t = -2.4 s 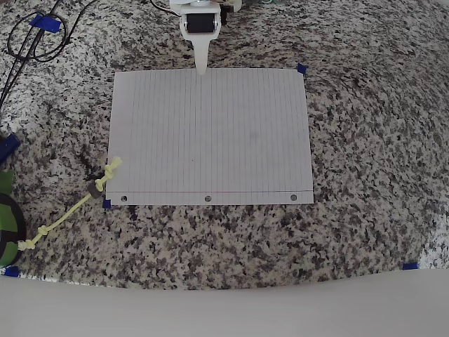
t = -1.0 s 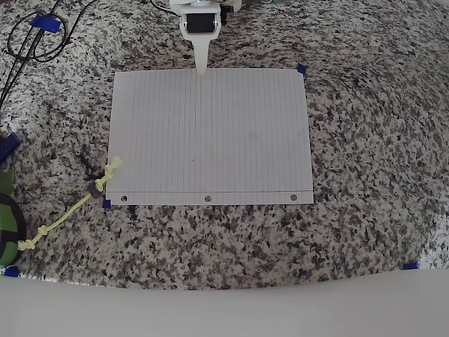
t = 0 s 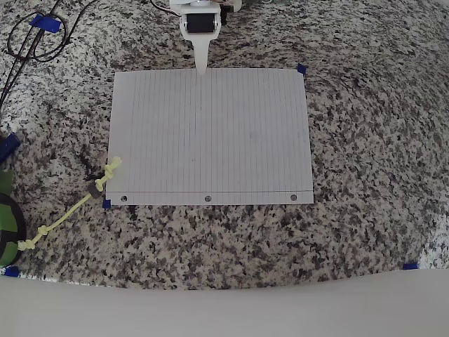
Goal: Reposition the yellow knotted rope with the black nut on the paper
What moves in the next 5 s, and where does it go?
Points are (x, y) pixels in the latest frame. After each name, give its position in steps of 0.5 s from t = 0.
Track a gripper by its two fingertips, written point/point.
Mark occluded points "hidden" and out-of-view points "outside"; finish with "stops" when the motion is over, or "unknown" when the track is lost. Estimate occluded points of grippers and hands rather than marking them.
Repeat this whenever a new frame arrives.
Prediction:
yellow knotted rope with black nut: (72, 207) (72, 207) (72, 207) (72, 207) (72, 207) (72, 207) (72, 207) (72, 207) (72, 207) (65, 203) (63, 199)
white gripper with green tape: (201, 72)/(201, 74) (181, 77)/(181, 79) (166, 88)/(166, 90) (148, 108)/(152, 113) (128, 133)/(137, 141) (108, 159)/(122, 169) (103, 168)/(120, 179) (99, 166)/(114, 177) (100, 167)/(114, 178) (100, 169)/(110, 176) (100, 166)/(107, 172)

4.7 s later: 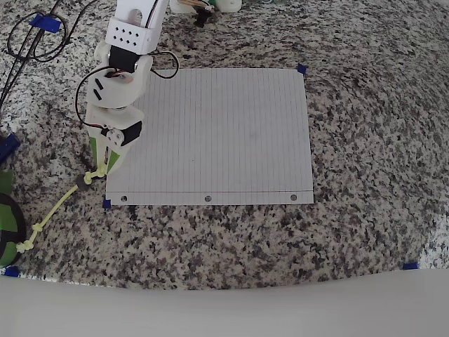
yellow knotted rope with black nut: (62, 201) (64, 198) (93, 169) (131, 146) (172, 124) (193, 115) (204, 118) (217, 129) stops
white gripper with green tape: (100, 169)/(107, 175) (101, 164)/(107, 170) (112, 144)/(117, 149) (150, 120)/(155, 124) (195, 94)/(201, 98) (226, 84)/(232, 85) (240, 84)/(251, 83) (245, 84)/(266, 81) (189, 98)/(200, 103) (165, 116)/(176, 133) (155, 128)/(167, 148)

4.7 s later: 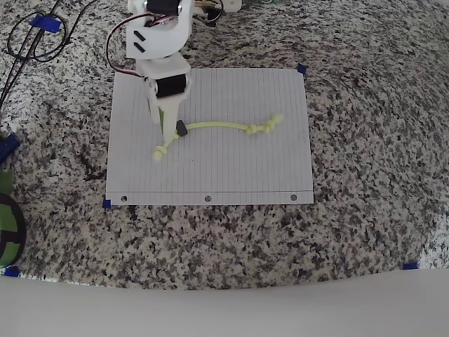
yellow knotted rope with black nut: (217, 129) (217, 129) (217, 129) (217, 129) (217, 129) (213, 127) (182, 136) (126, 121) (69, 59) (116, 70) (149, 83)
white gripper with green tape: (156, 123)/(167, 145) (154, 132)/(167, 150) (152, 142)/(167, 156) (150, 151)/(168, 161) (150, 151)/(167, 160) (149, 150)/(156, 154) (117, 144)/(123, 151) (65, 98)/(66, 103) (37, 31)/(33, 32) (91, 55)/(91, 60) (162, 82)/(170, 82)

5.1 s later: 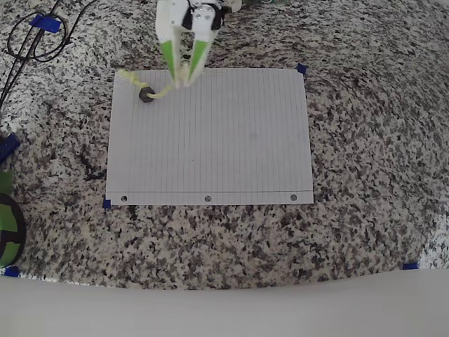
yellow knotted rope with black nut: (154, 86) (172, 86) (189, 85) (200, 100) stops
white gripper with green tape: (177, 88)/(187, 86) (216, 92)/(224, 90) (234, 90)/(242, 87) (236, 88)/(267, 79) (233, 86)/(272, 78) (187, 86)/(193, 85) (187, 64)/(189, 65) (189, 63)/(189, 65) (195, 66)/(195, 67) (194, 67)/(194, 68) (192, 67)/(192, 69)

